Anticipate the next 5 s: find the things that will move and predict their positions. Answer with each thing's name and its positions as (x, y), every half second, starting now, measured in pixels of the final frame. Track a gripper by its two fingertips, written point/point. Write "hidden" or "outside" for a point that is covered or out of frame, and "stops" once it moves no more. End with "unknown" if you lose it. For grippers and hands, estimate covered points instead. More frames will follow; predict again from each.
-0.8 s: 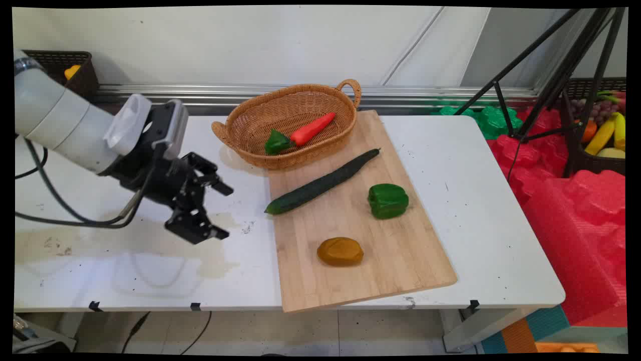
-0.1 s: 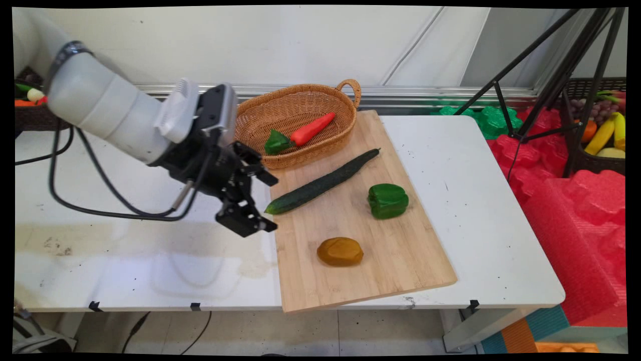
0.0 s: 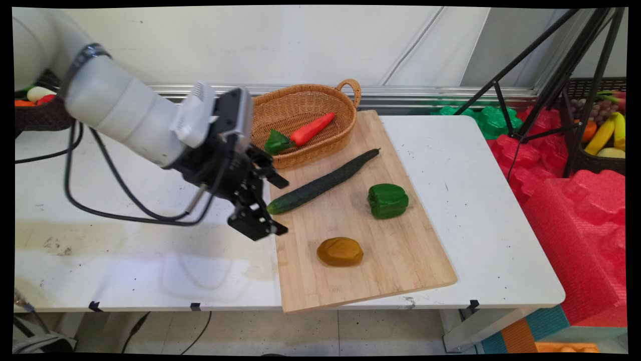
brown potato: (340, 252) (340, 252) (340, 252) (340, 252) (342, 252) (350, 216) (353, 164) (330, 92) (301, 77) (275, 72) (261, 103)
robot gripper: (287, 231)/(288, 183) (313, 242)/(313, 194) (332, 255)/(332, 209) (342, 265)/(341, 222) (346, 264)/(345, 237) (355, 228)/(353, 204) (360, 175)/(355, 152) (339, 101)/(332, 80) (310, 85)/(301, 67) (283, 79)/(275, 63) (269, 109)/(262, 94)

